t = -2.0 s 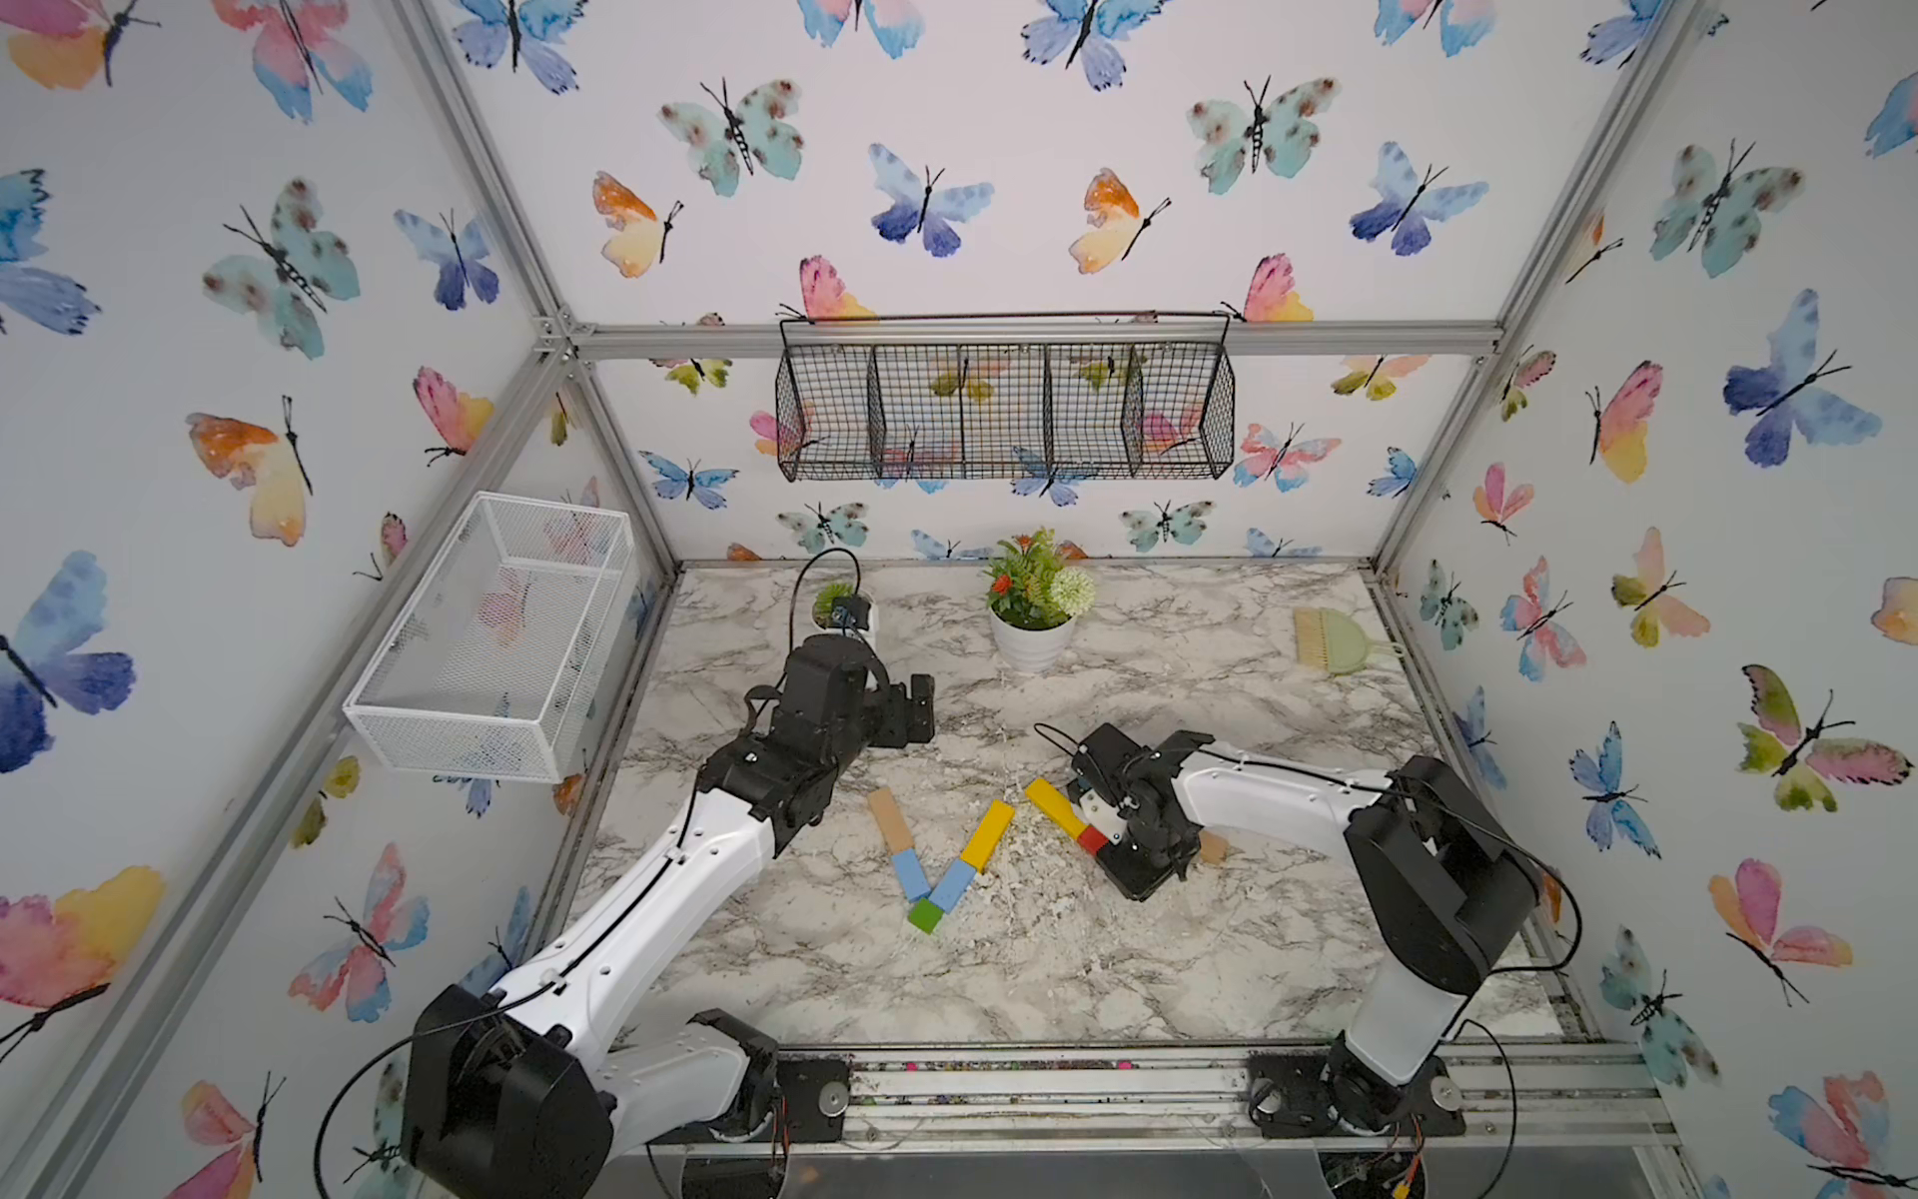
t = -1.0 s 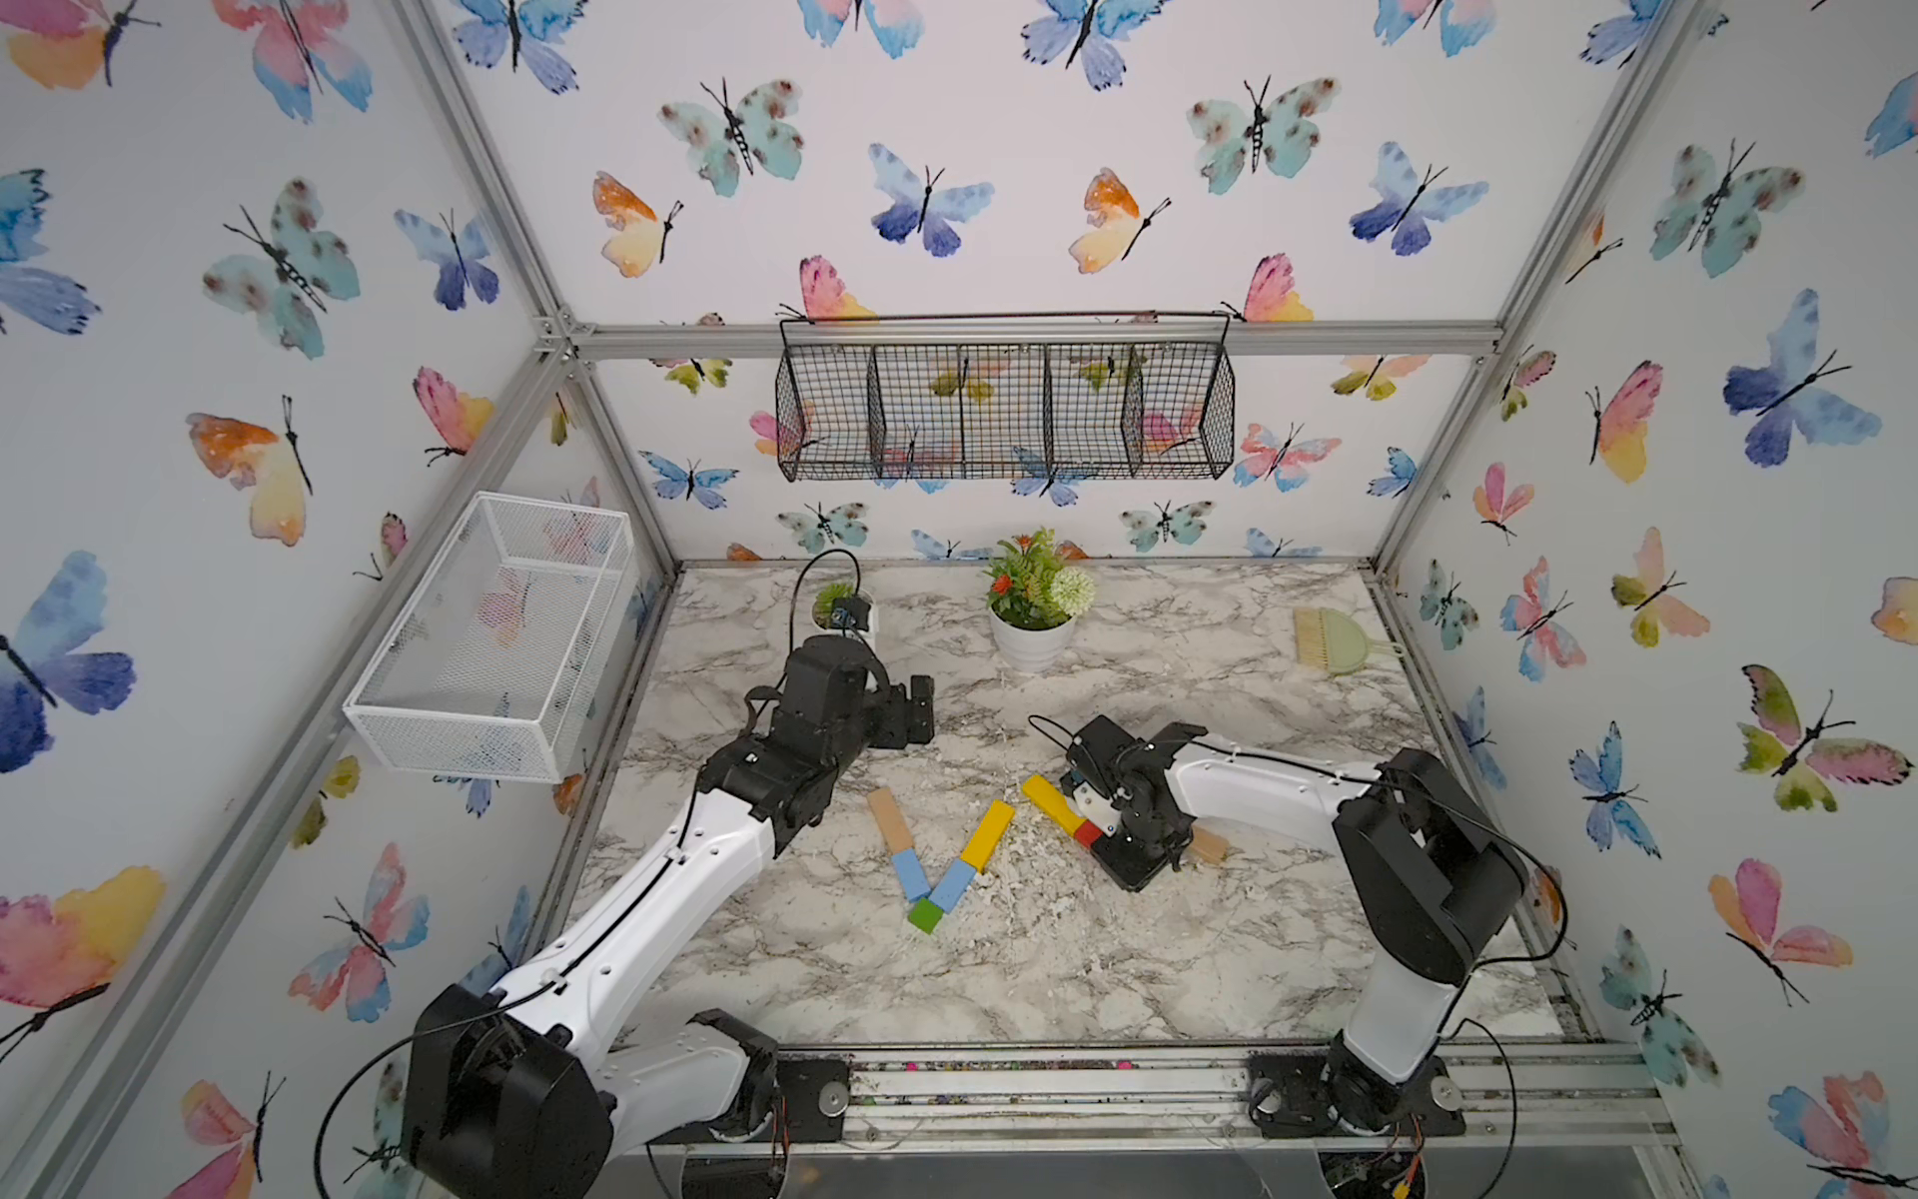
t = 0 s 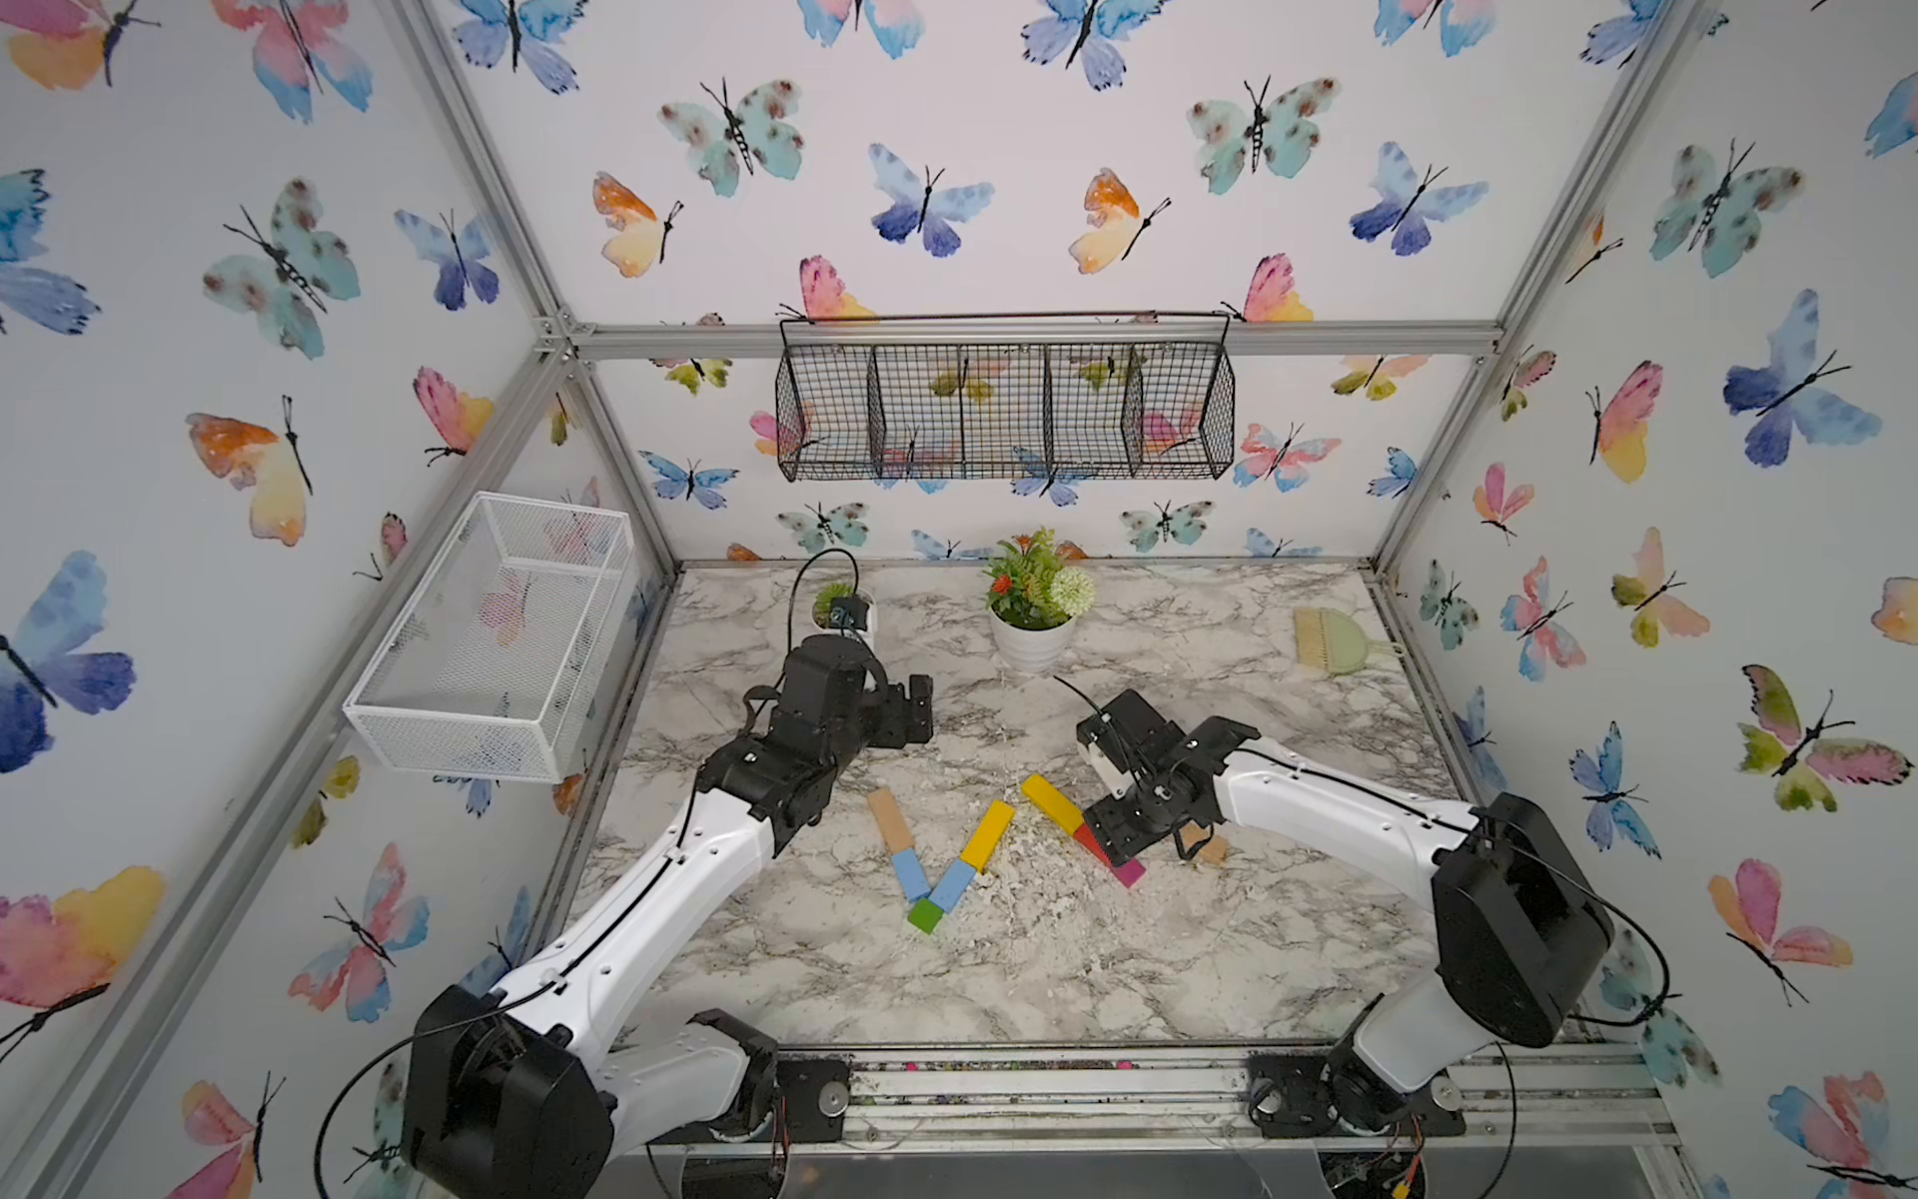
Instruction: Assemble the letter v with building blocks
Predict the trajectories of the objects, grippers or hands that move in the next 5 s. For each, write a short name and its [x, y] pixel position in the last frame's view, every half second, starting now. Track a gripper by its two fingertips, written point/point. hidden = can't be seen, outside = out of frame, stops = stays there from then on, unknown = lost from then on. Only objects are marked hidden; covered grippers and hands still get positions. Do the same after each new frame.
red rectangular block: hidden [1199, 797] [1199, 797] hidden hidden hidden [1199, 797] [1193, 794] [1169, 797] [1145, 803] [1145, 803]
robot's left gripper: [847, 680]/[928, 683] [848, 680]/[928, 683] [847, 680]/[928, 683] [847, 680]/[928, 683] [850, 680]/[930, 684] [861, 684]/[940, 689] [865, 672]/[944, 677] [868, 674]/[946, 679] [872, 671]/[950, 676] [887, 666]/[963, 672] [1017, 703]/[1088, 721]
robot's right gripper: [1103, 836]/[1150, 808] [1120, 810]/[1173, 789] [1140, 795]/[1195, 777] [1153, 812]/[1208, 794] [1176, 834]/[1236, 821] [1176, 810]/[1241, 806] [1166, 773]/[1227, 776] [1143, 779]/[1201, 782] [1115, 786]/[1174, 788] [1115, 761]/[1180, 762] [1224, 730]/[1290, 757]

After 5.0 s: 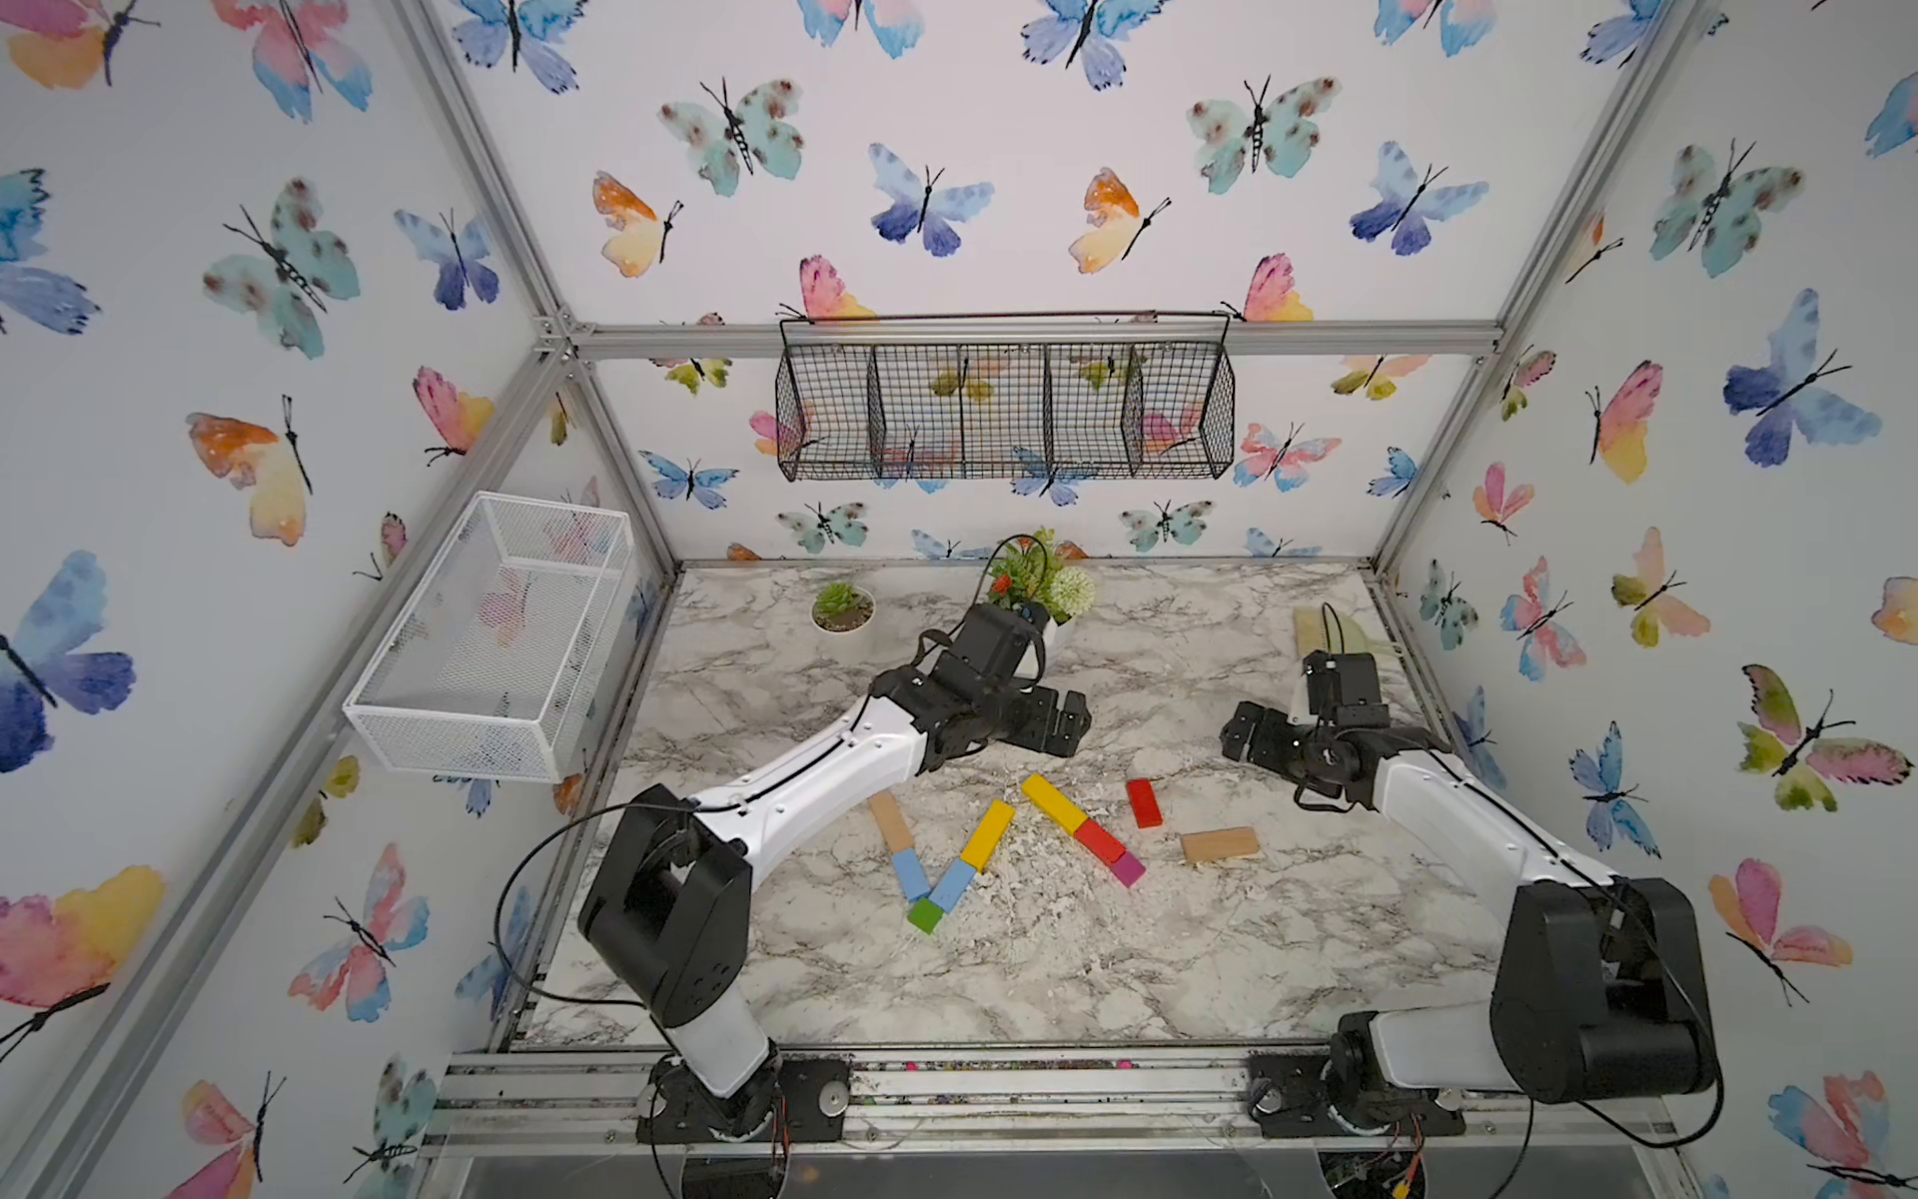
robot's left gripper: [1017, 703]/[1088, 721] [1088, 782]/[1152, 809] [1100, 800]/[1161, 826] [1114, 805]/[1165, 827] [1126, 803]/[1174, 823] [1134, 799]/[1177, 818] [1134, 789]/[1171, 807] [1130, 788]/[1158, 802] [1136, 793]/[1156, 804] [1145, 808]/[1164, 820] [1147, 823]/[1166, 836]
robot's right gripper: [1224, 730]/[1290, 757] [1260, 723]/[1323, 759] [1255, 723]/[1317, 758] [1254, 723]/[1316, 757] [1253, 725]/[1315, 760] [1252, 726]/[1314, 761] [1251, 726]/[1312, 761] [1250, 726]/[1311, 760] [1251, 724]/[1312, 759] [1264, 710]/[1326, 745] [1267, 710]/[1330, 745]

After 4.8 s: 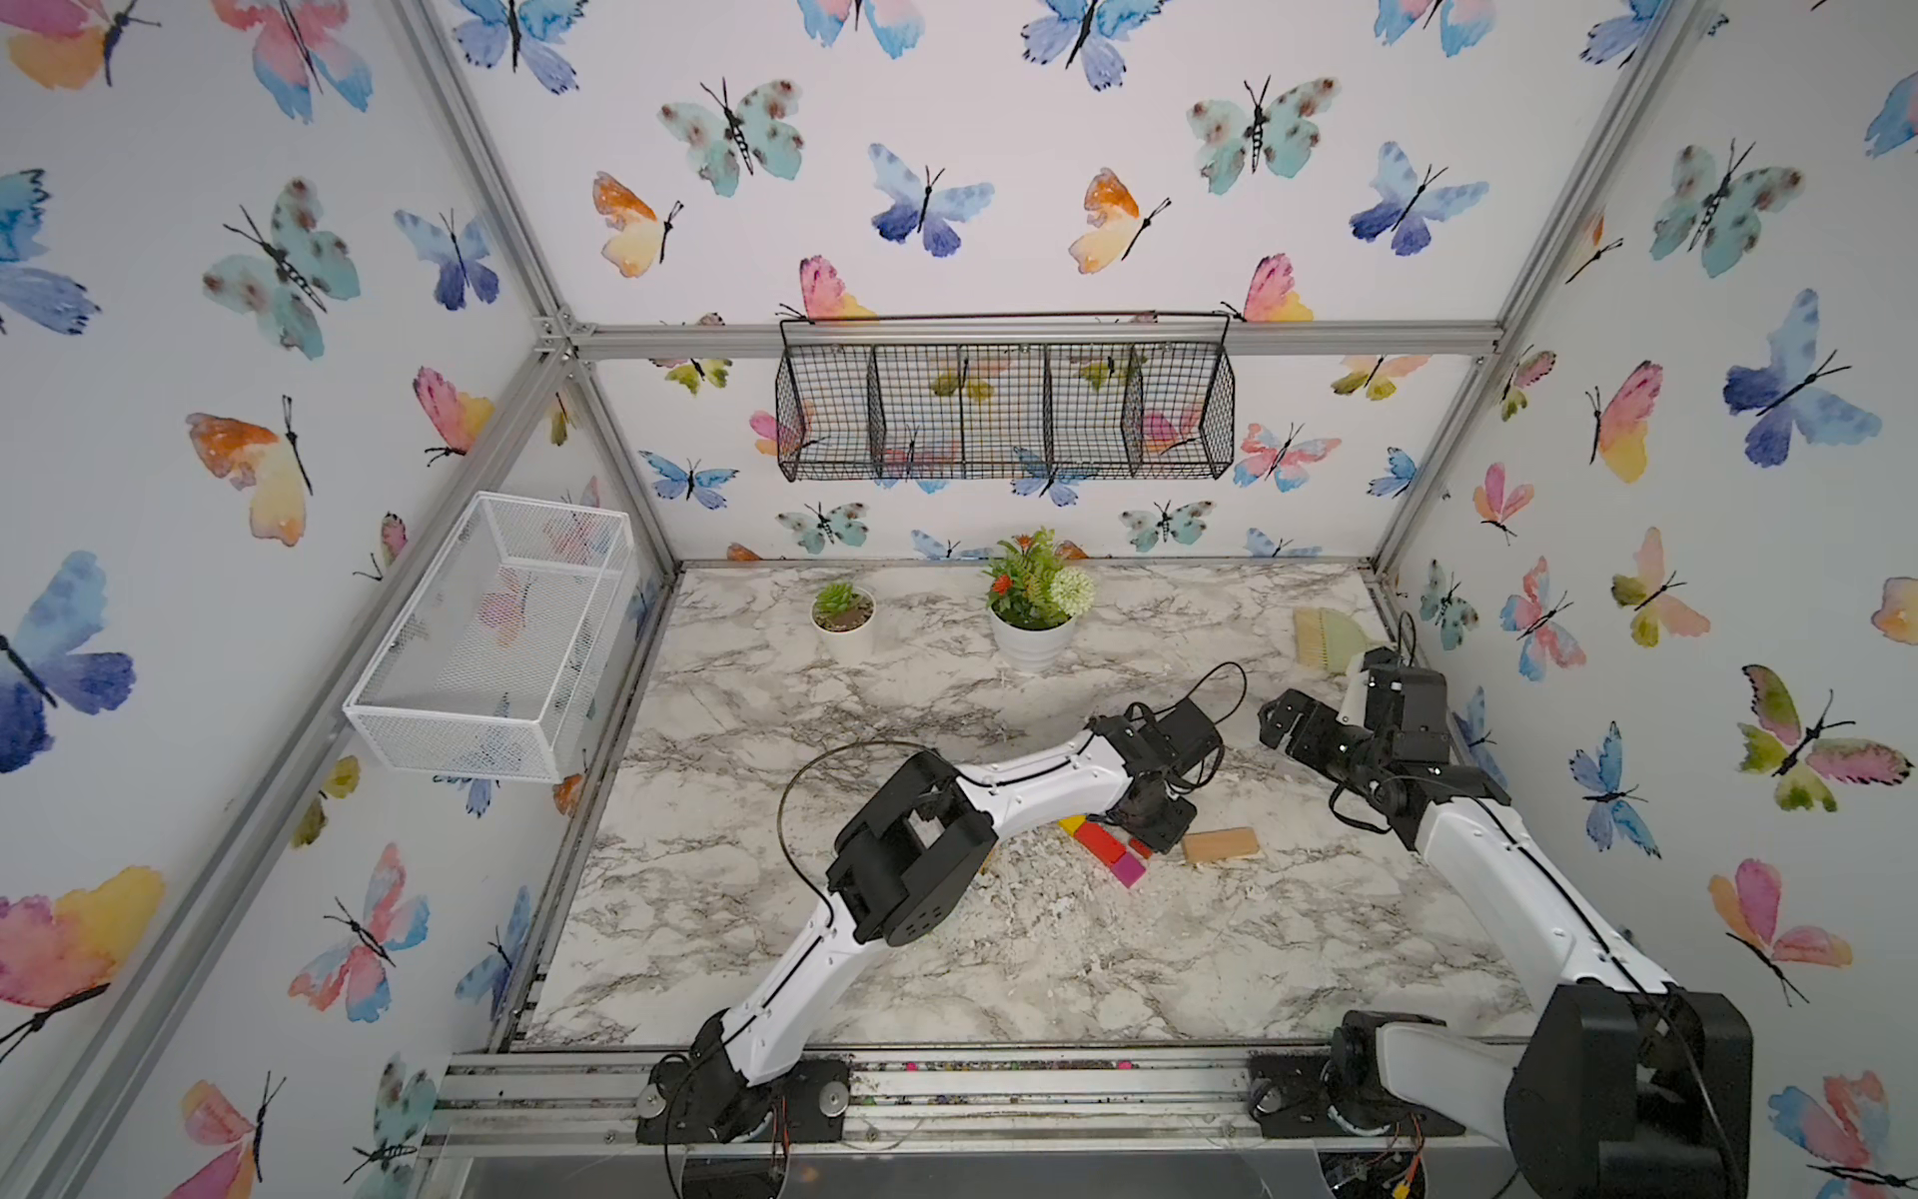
robot's left gripper: [1149, 822]/[1167, 835] [1148, 824]/[1166, 838] [1147, 826]/[1165, 839] [1147, 830]/[1165, 844] [1148, 831]/[1166, 845] [1130, 820]/[1168, 849] [1122, 772]/[1174, 812] [1128, 746]/[1186, 796] [1152, 766]/[1198, 825] [1177, 778]/[1217, 840] [1181, 790]/[1219, 850]
robot's right gripper: [1267, 708]/[1330, 743] [1266, 711]/[1330, 746] [1266, 711]/[1330, 746] [1266, 711]/[1329, 746] [1265, 714]/[1329, 749] [1265, 715]/[1328, 750] [1265, 715]/[1329, 750] [1271, 713]/[1336, 748] [1283, 711]/[1348, 749] [1315, 697]/[1380, 742] [1382, 676]/[1448, 732]

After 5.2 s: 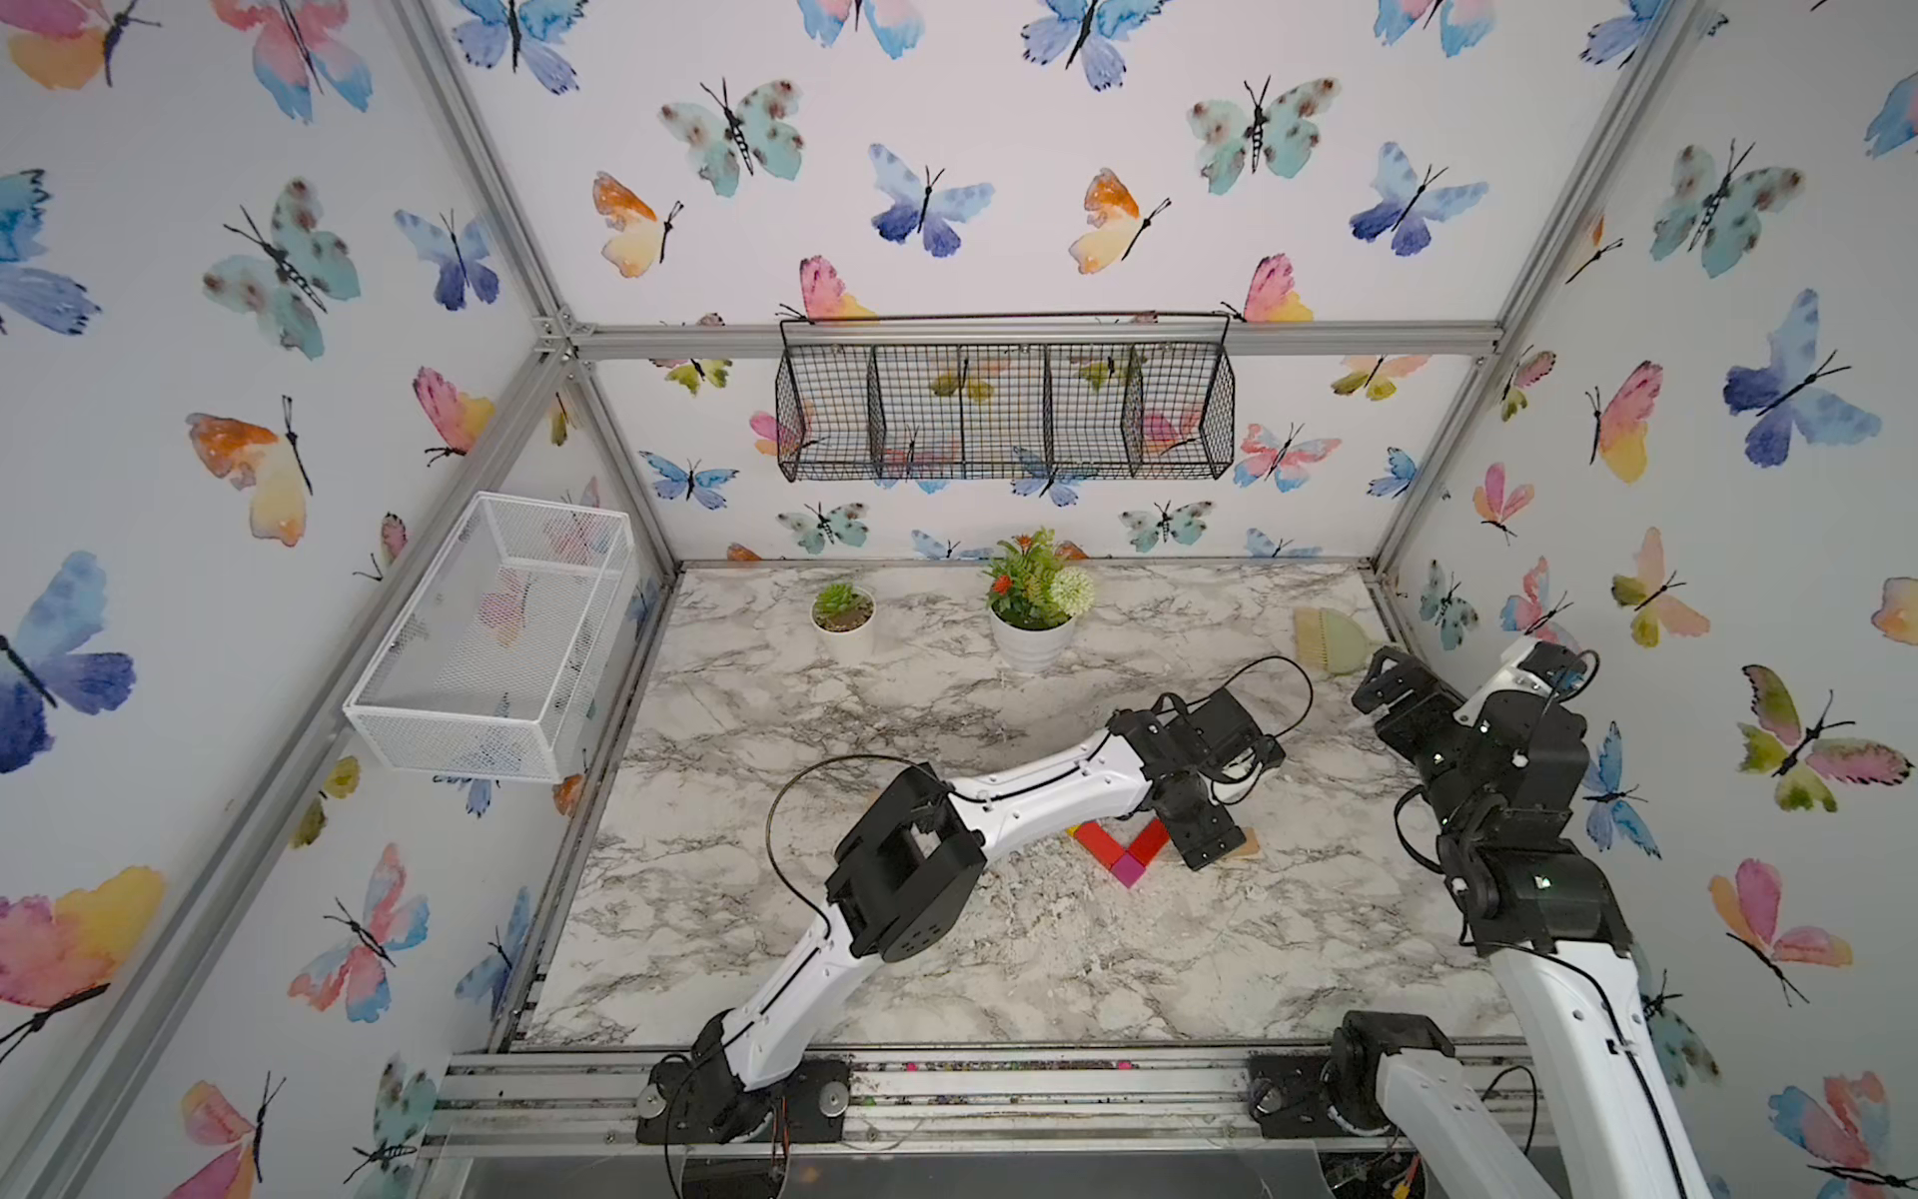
robot's left gripper: [1186, 790]/[1223, 851] [1206, 802]/[1240, 862] [1211, 811]/[1240, 862] [1209, 826]/[1234, 872] [1213, 832]/[1232, 869] [1215, 835]/[1231, 865] [1218, 833]/[1232, 857] [1217, 833]/[1229, 854] [1215, 830]/[1227, 849] [1209, 809]/[1221, 827] [1202, 770]/[1215, 787]
robot's right gripper: [1391, 652]/[1457, 706] [1389, 594]/[1456, 640] [1369, 590]/[1433, 632] [1365, 592]/[1430, 633] [1362, 597]/[1427, 638] [1360, 599]/[1425, 640] stops

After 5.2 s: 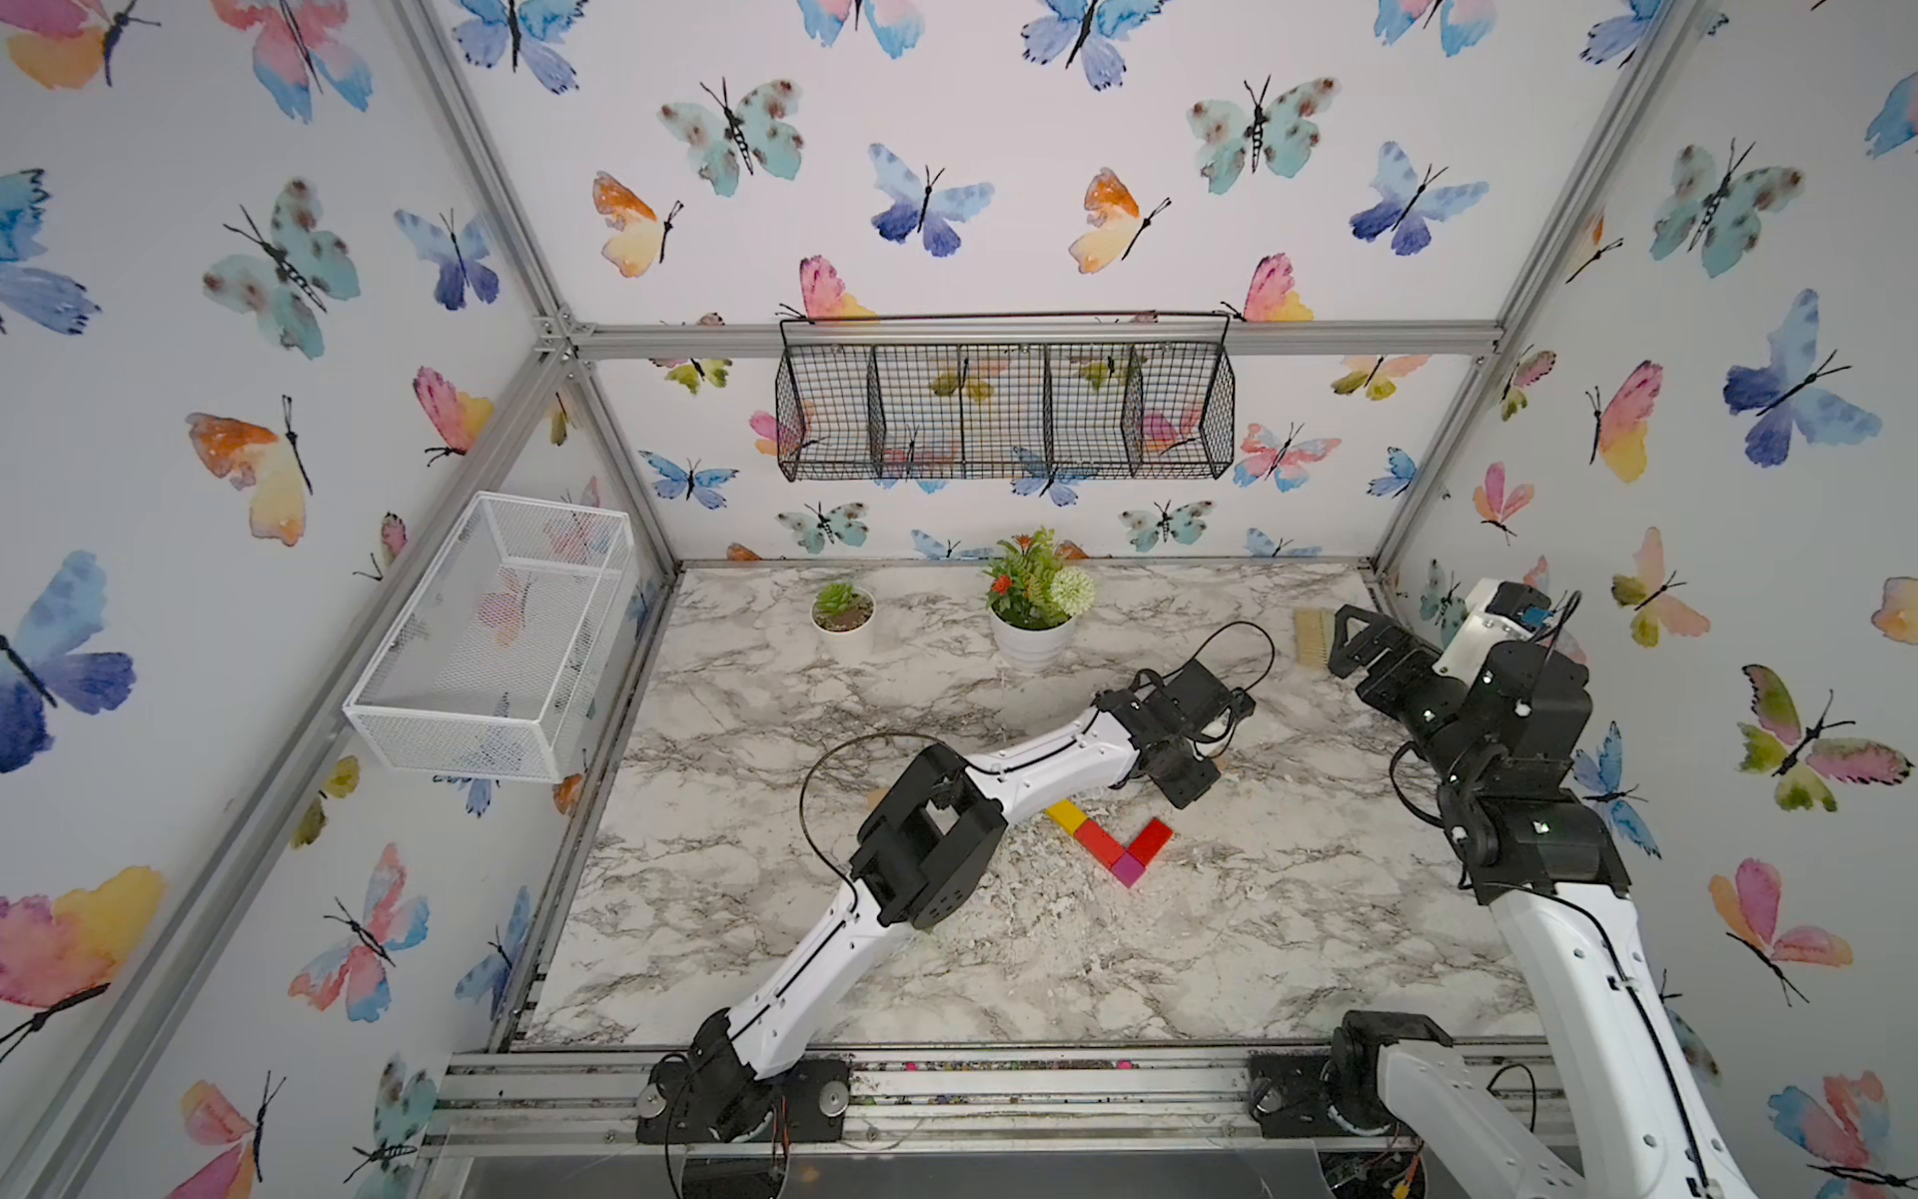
robot's left gripper: [1188, 765]/[1202, 781] [1183, 771]/[1198, 786] [1180, 780]/[1195, 795] [1177, 782]/[1198, 802] [1171, 757]/[1215, 798] [1053, 609]/[1119, 638] [959, 589]/[1038, 612] [888, 594]/[969, 605] stops
robot's right gripper: [1351, 610]/[1416, 651] [1348, 612]/[1412, 652] [1345, 614]/[1410, 653] [1344, 615]/[1408, 655] [1345, 617]/[1413, 658] [1279, 670]/[1348, 703] [1182, 739]/[1253, 755] [1163, 776]/[1235, 786] stops

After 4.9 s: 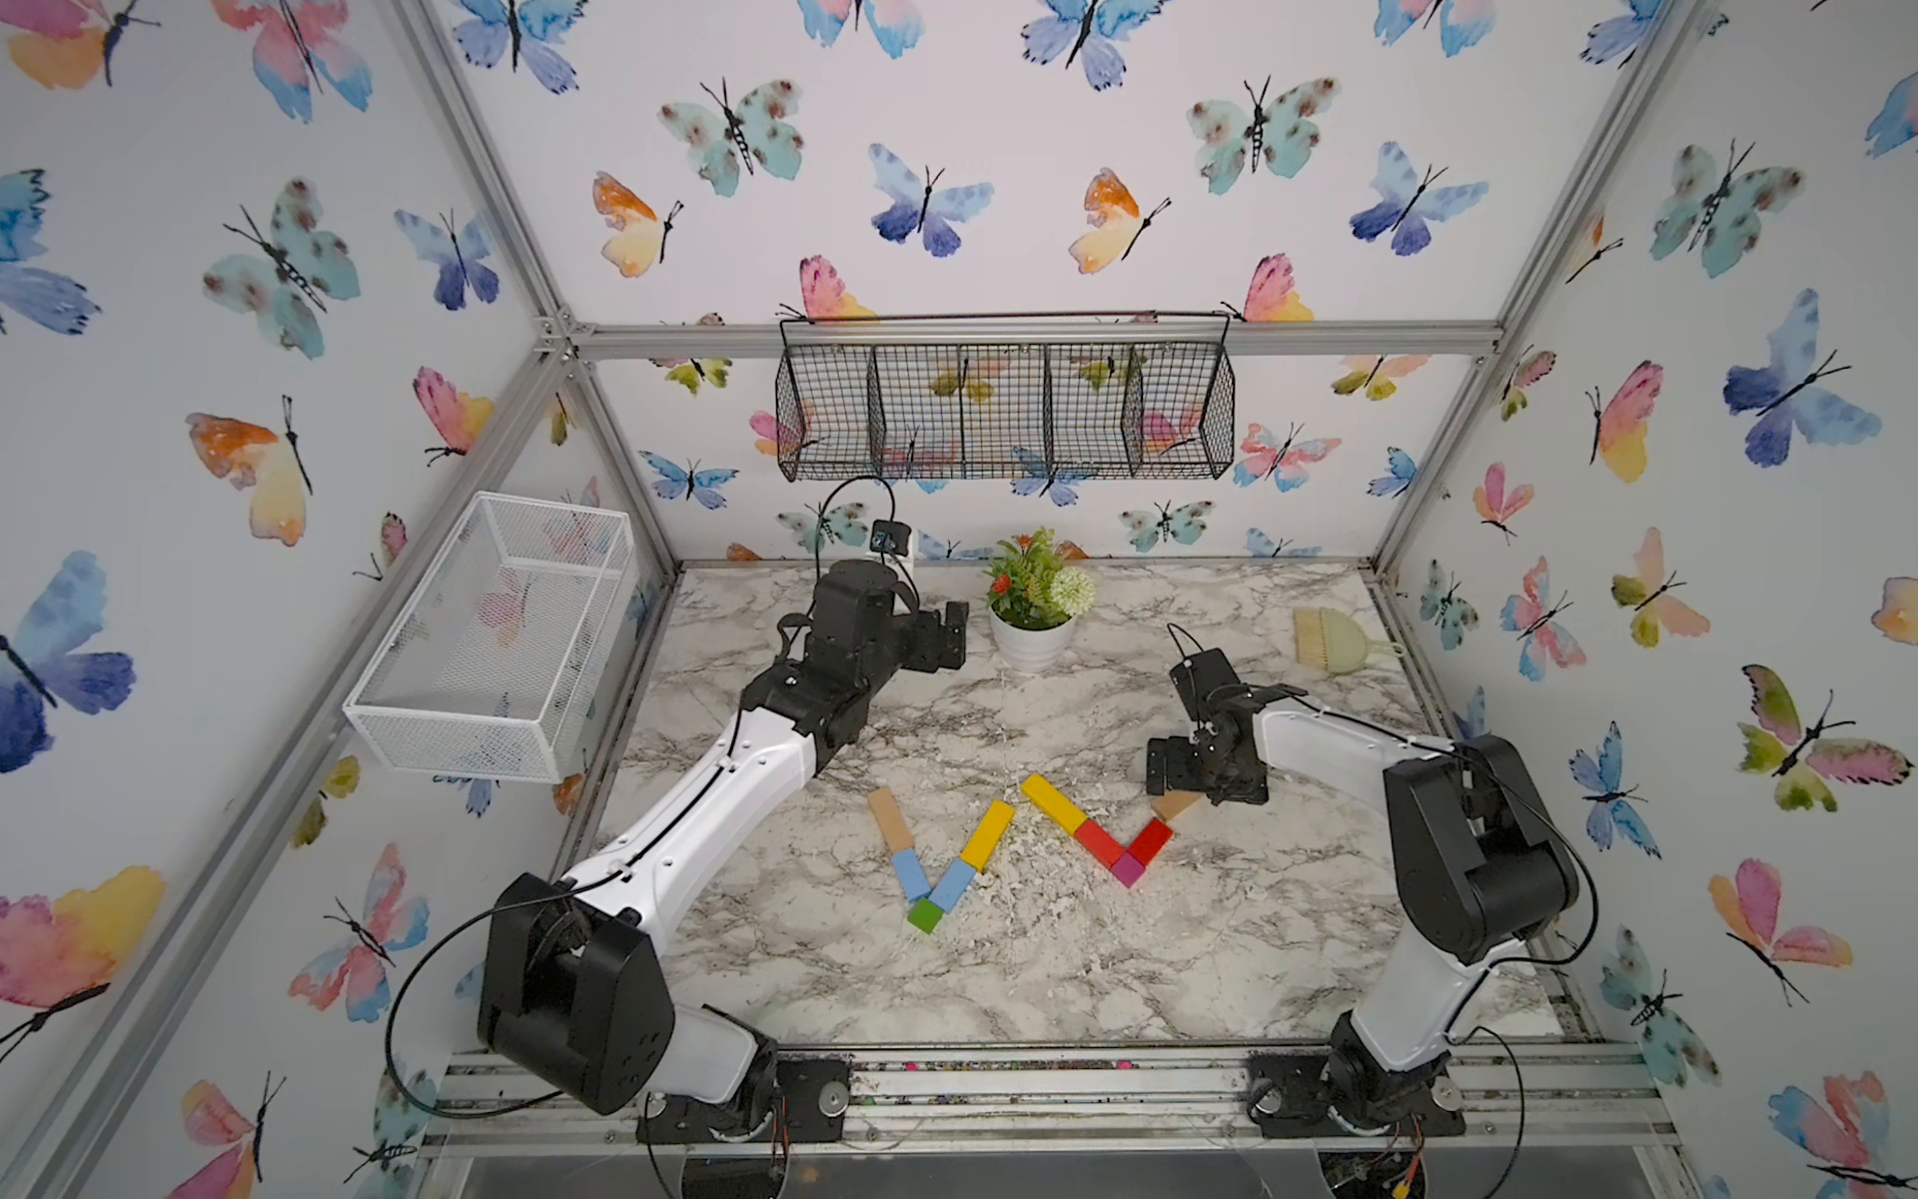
robot's right gripper: [1158, 778]/[1229, 785] [1158, 778]/[1228, 784] [1161, 784]/[1233, 788] [1163, 787]/[1235, 791] [1150, 759]/[1220, 765] [1142, 756]/[1210, 758] [1134, 759]/[1200, 761] [1132, 760]/[1197, 761] [1141, 746]/[1208, 747] [1200, 688]/[1277, 693] [1281, 695]/[1360, 718]

